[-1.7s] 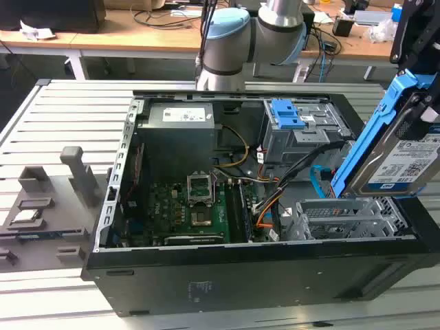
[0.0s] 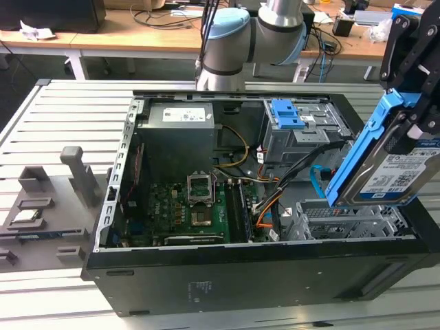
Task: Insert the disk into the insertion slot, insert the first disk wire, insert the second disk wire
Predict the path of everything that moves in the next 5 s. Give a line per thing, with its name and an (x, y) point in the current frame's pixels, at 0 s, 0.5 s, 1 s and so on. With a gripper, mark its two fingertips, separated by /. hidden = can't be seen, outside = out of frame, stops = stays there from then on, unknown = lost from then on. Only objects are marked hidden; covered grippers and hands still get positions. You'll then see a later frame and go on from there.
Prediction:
hard disk in blue caddy: (395, 152) (387, 156) (379, 159) (371, 163) (366, 167) (363, 173) (360, 178) (357, 183) (353, 188) (351, 192) (339, 213)
black two-finger gripper: (393, 142)/(397, 151) (383, 146)/(387, 155) (373, 151)/(378, 160) (363, 155)/(368, 164) (358, 160)/(362, 169) (354, 166)/(358, 174) (351, 171)/(355, 180) (348, 177)/(351, 186) (344, 183)/(348, 191) (342, 187)/(346, 195) (335, 181)/(346, 195)

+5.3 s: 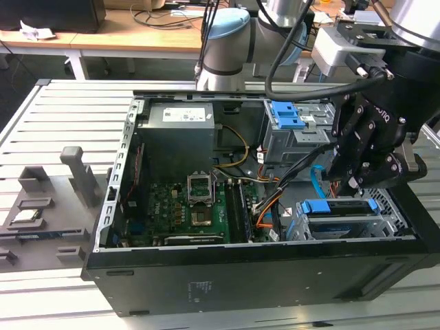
black two-finger gripper: (330, 177)/(346, 195) (332, 179)/(345, 193) (334, 180)/(343, 190) (336, 181)/(341, 188) (338, 184)/(343, 190) (339, 183)/(344, 189) (338, 179)/(343, 184) (343, 180)/(348, 186) (347, 180)/(352, 185) (345, 174)/(350, 180) (341, 165)/(345, 169)

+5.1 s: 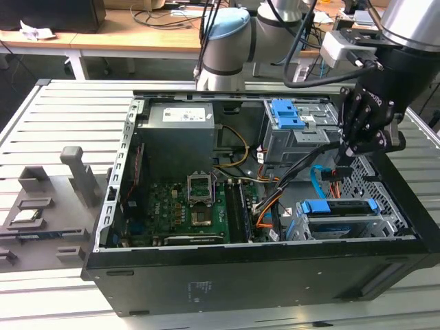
red and orange power cable with black plug: (338, 181) (338, 181) (338, 181) (338, 181) (338, 181) (339, 183) (342, 187) (345, 190) stops
black two-finger gripper: (340, 162)/(343, 166) (340, 160)/(344, 172) (339, 164)/(344, 175) (339, 172)/(344, 178) (340, 174)/(344, 180) (342, 177)/(345, 183) (347, 188)/(351, 193) (351, 194)/(354, 200) (351, 196)/(355, 201) stops

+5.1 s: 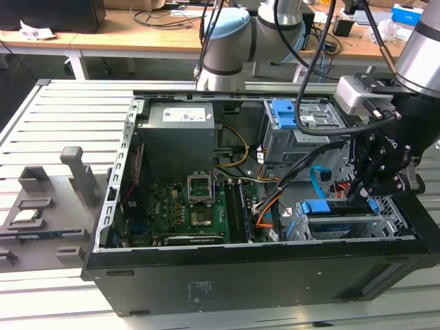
black two-finger gripper: (353, 199)/(356, 204) (353, 199)/(356, 204) (352, 197)/(357, 206) (353, 191)/(360, 201) (360, 179)/(365, 186) (363, 175)/(368, 182) (364, 172)/(370, 181) (363, 167)/(373, 181) (345, 165)/(354, 178) (333, 166)/(341, 179) (331, 173)/(339, 183)

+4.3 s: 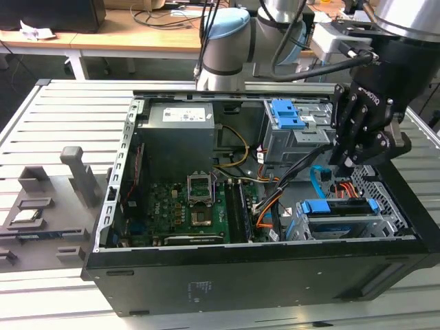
blue SATA data cable: (318, 179) (319, 180) (320, 182) (321, 183) (321, 184) (324, 185) (327, 186) stops
black two-finger gripper: (333, 164)/(342, 177) (332, 170)/(340, 182) (331, 177)/(337, 186) (329, 183)/(334, 191) (328, 190)/(332, 196) (330, 195)/(334, 200) (336, 198)/(339, 204) (338, 199)/(341, 205) stops

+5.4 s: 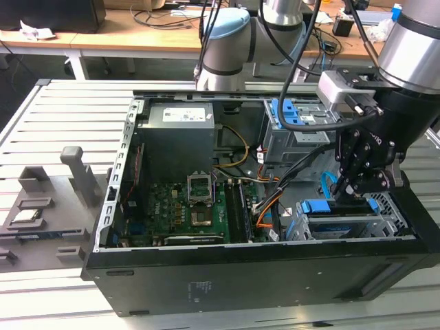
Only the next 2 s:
black two-finger gripper: (339, 199)/(343, 206) (338, 197)/(344, 206) (337, 195)/(345, 206) (336, 193)/(346, 206) (336, 191)/(347, 206)

